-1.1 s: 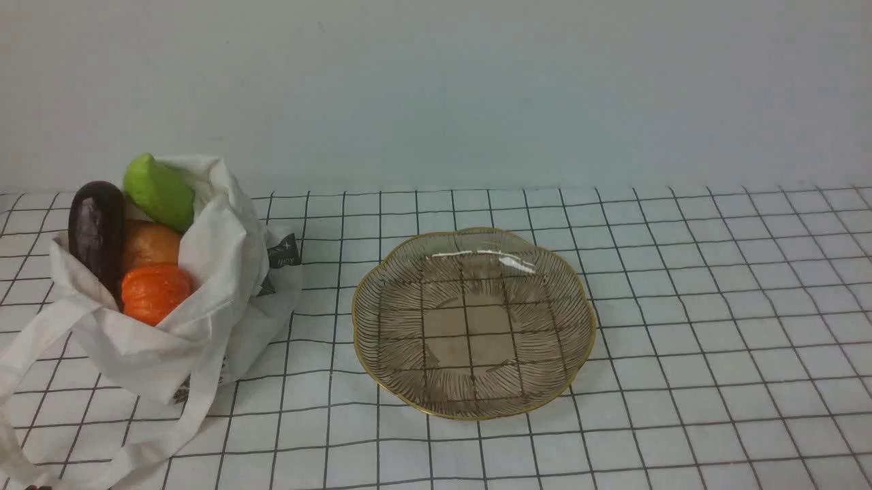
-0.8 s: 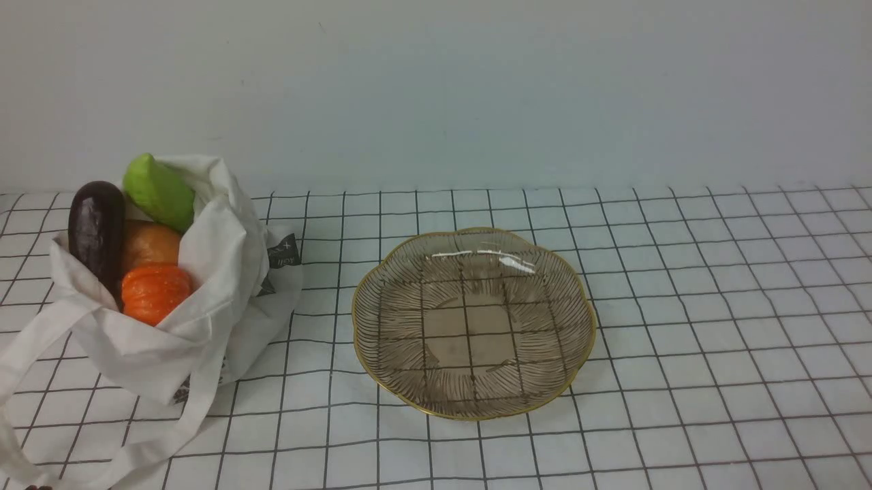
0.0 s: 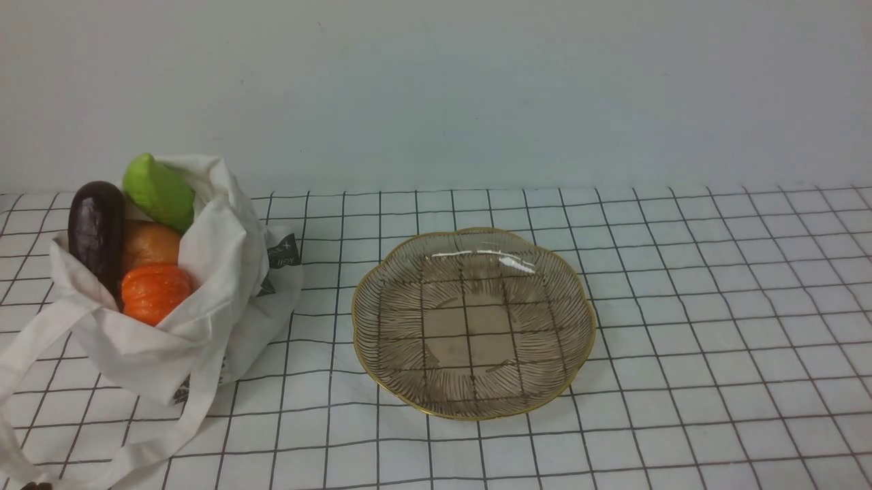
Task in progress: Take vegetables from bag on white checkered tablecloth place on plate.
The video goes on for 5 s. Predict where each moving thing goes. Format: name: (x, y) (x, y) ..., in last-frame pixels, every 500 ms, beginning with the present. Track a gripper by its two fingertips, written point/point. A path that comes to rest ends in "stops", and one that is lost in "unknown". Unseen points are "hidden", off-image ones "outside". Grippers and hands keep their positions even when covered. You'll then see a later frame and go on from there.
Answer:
green cucumber: (162, 195) (162, 195) (162, 195) (162, 195) (162, 195) (168, 196) (173, 191) (167, 175) (199, 189) (306, 252) (413, 315)
robot's left gripper: outside (45, 452)/(45, 452) outside (120, 199)/(122, 199) (135, 141)/(200, 153) (155, 157)/(212, 169) (172, 158)/(180, 161) (127, 105)/(136, 108) (169, 104)/(178, 105) (418, 266)/(425, 269) (421, 262)/(465, 275)

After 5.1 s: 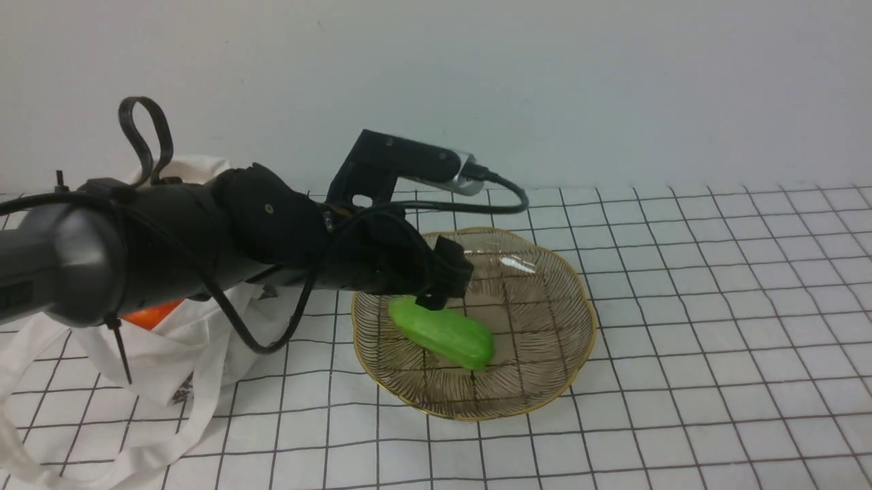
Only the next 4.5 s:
robot's left gripper: (417, 256)/(469, 275) (395, 147)/(398, 149) (146, 191)/(146, 191) (72, 264)/(72, 264) (6, 388)/(6, 388) outside stops

